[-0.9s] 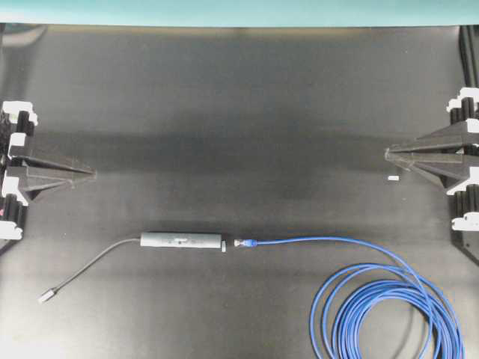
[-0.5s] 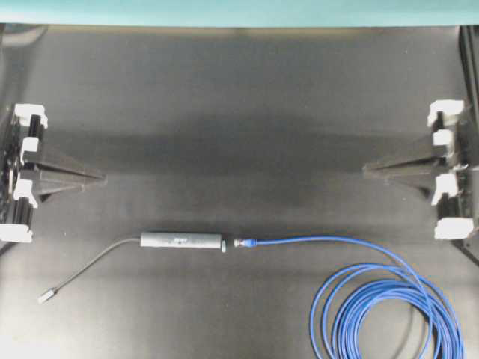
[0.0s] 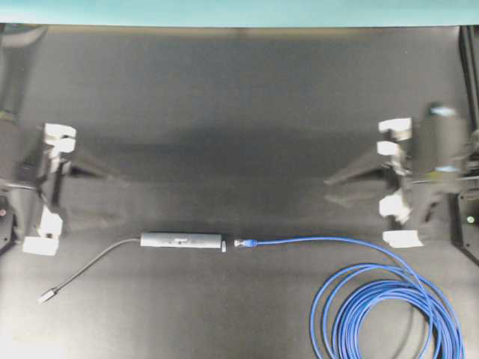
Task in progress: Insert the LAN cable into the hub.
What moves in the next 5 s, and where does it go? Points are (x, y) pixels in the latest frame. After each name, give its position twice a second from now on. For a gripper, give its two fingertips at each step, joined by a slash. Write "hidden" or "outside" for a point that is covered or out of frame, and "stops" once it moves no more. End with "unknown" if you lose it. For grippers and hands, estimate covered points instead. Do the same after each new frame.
silver USB hub: (181, 240) (181, 240) (181, 240) (181, 240) (181, 238) (178, 235) (172, 231) (169, 228) (170, 228) (173, 228) (177, 226)
robot's left gripper: (139, 175)/(132, 218) (158, 195)/(151, 237) (177, 207)/(173, 245) (195, 220)/(192, 257) (192, 225)/(190, 255) (194, 227)/(192, 244) (190, 214)/(188, 232) (185, 216)/(183, 234) (185, 217)/(183, 234) (191, 215)/(190, 233) (194, 215)/(193, 234)
robot's right gripper: (326, 201)/(325, 177) (292, 232)/(291, 181) (286, 236)/(287, 186) (286, 238)/(287, 188) (286, 240)/(287, 190) (284, 247)/(285, 198) (259, 265)/(258, 219) (253, 260)/(253, 227) (256, 248)/(256, 238) (245, 232)/(246, 221) (238, 234)/(238, 223)

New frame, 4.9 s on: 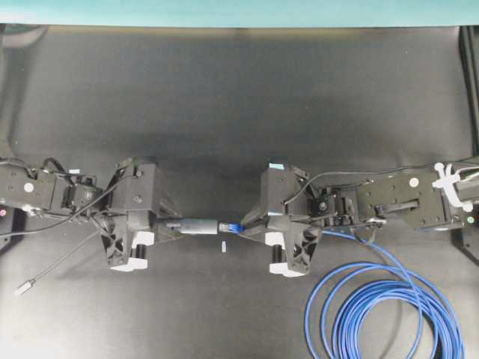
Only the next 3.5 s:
silver USB hub: (177, 226) (179, 226) (179, 226) (180, 226) (182, 222) (183, 216) (180, 215) (177, 215)
robot's left gripper: (194, 216)/(193, 234) (197, 216)/(195, 234) (199, 217)/(198, 235) (207, 217)/(205, 235) (206, 215)/(205, 233) (214, 205)/(212, 223) (205, 207)/(203, 225) (206, 207)/(204, 225)
robot's right gripper: (238, 234)/(238, 222) (238, 234)/(238, 223) (236, 234)/(236, 223) (235, 236)/(235, 225) (230, 233)/(230, 222) (228, 223)/(228, 212) (225, 222)/(225, 211) (229, 228)/(229, 207)

